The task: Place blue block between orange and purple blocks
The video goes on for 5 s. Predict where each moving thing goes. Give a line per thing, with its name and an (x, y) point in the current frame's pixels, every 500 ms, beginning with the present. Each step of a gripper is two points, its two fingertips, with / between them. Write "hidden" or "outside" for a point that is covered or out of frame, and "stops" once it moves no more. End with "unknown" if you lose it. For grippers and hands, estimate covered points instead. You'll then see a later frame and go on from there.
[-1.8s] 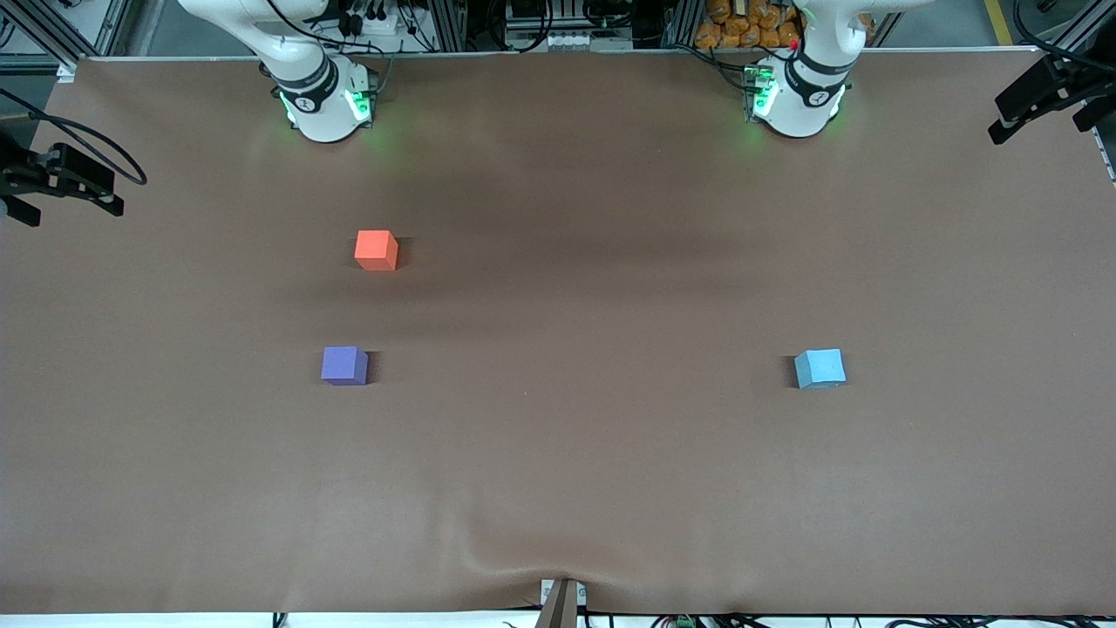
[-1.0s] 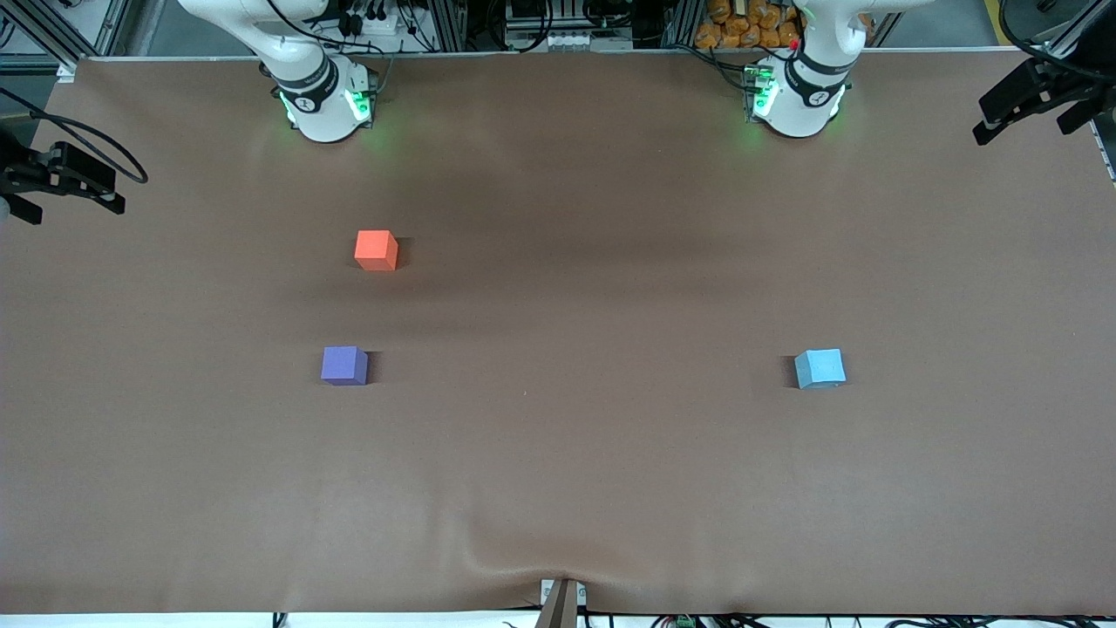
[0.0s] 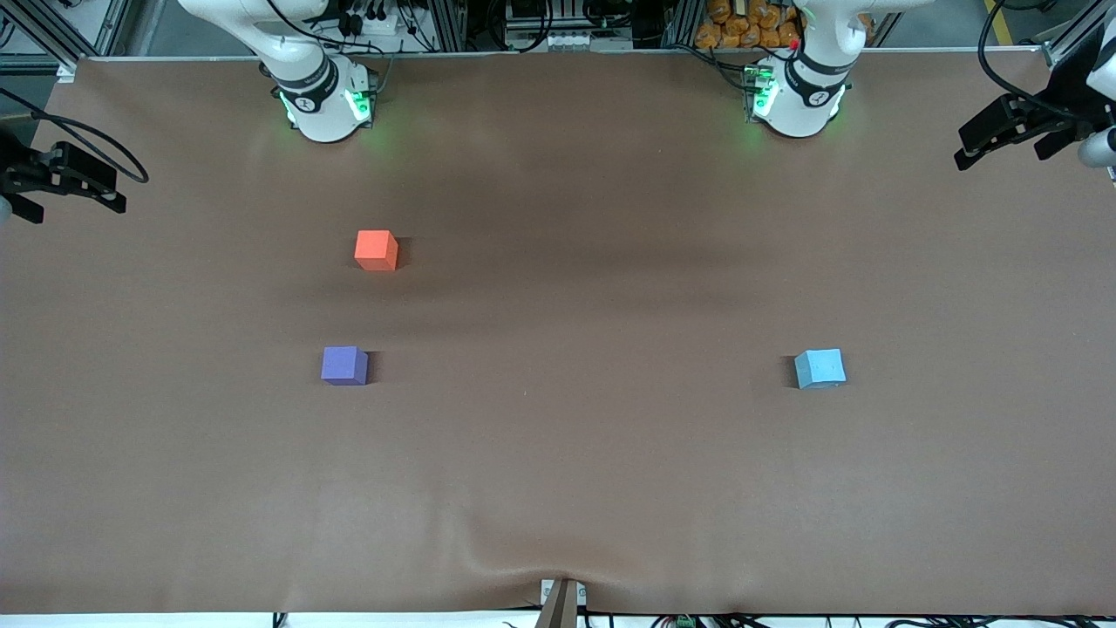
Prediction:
blue block: (820, 368) (820, 368) (820, 368) (820, 368) (820, 368) (820, 368) (820, 368) (796, 367) (751, 364) hidden hidden
robot's left gripper: (960, 165)/(1034, 154) (941, 202)/(1011, 192) (901, 265)/(961, 256) (860, 323)/(913, 315) (824, 372)/(871, 365) (812, 369)/(858, 362) (807, 370)/(852, 363) (801, 372)/(833, 367) (764, 367)/(793, 366) (635, 345)/(663, 355) (526, 306)/(554, 312)

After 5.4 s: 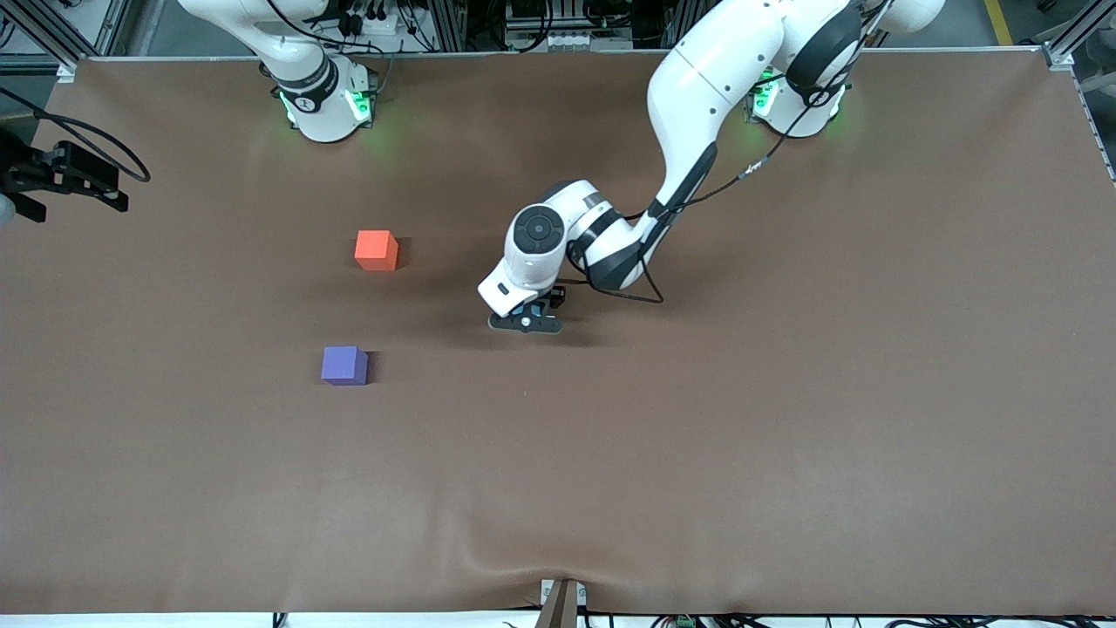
blue block: hidden hidden (516, 307) (516, 307) (516, 307) (516, 307) (516, 307) (516, 307) (454, 306) (389, 304) (354, 304)
robot's left gripper: (508, 303)/(536, 306) (491, 308)/(534, 304) (574, 322)/(629, 305) (784, 271)/(847, 243) (919, 235)/(984, 210) (972, 212)/(1042, 197) (980, 209)/(1052, 198) (944, 206)/(1017, 200) stops
robot's right gripper: (47, 214)/(123, 204) (84, 241)/(153, 231) (186, 255)/(247, 242) (344, 273)/(398, 265) (459, 295)/(508, 290) (477, 307)/(524, 304) (494, 310)/(540, 308) (497, 310)/(534, 308) (444, 315)/(475, 315) (323, 317)/(355, 314) (341, 301)/(369, 299)

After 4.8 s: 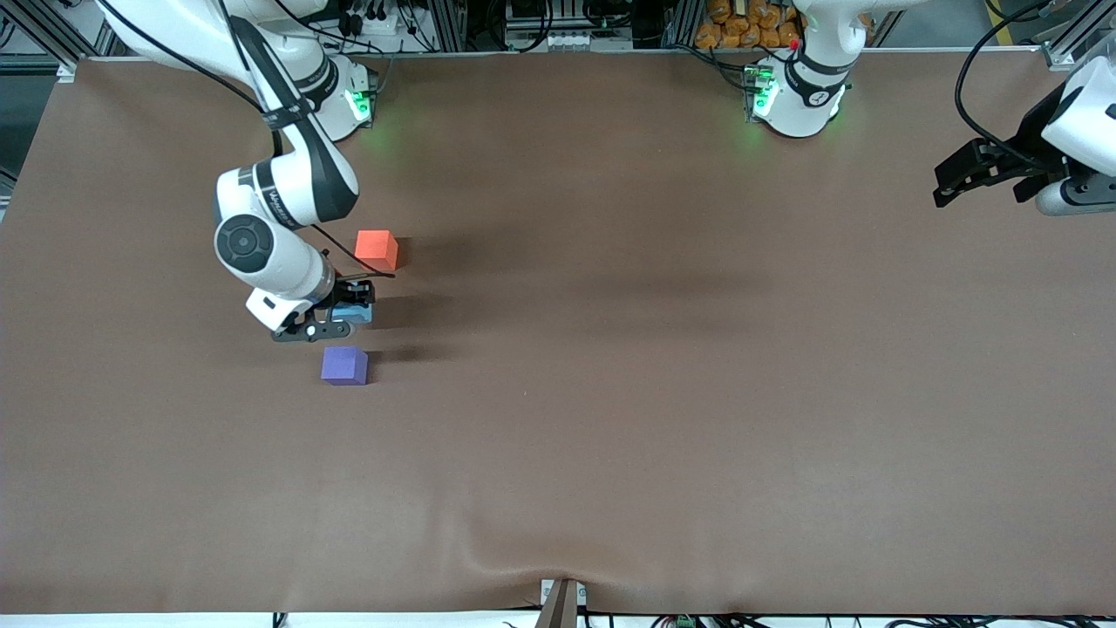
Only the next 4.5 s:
robot's right gripper: (333, 305)/(363, 303) (343, 301)/(371, 300) (351, 308)/(378, 307) (341, 310)/(369, 310) (343, 310)/(369, 311) (342, 302)/(384, 304) (235, 291)/(296, 289) (93, 253)/(165, 256) (58, 209)/(131, 211) (77, 214)/(151, 211)

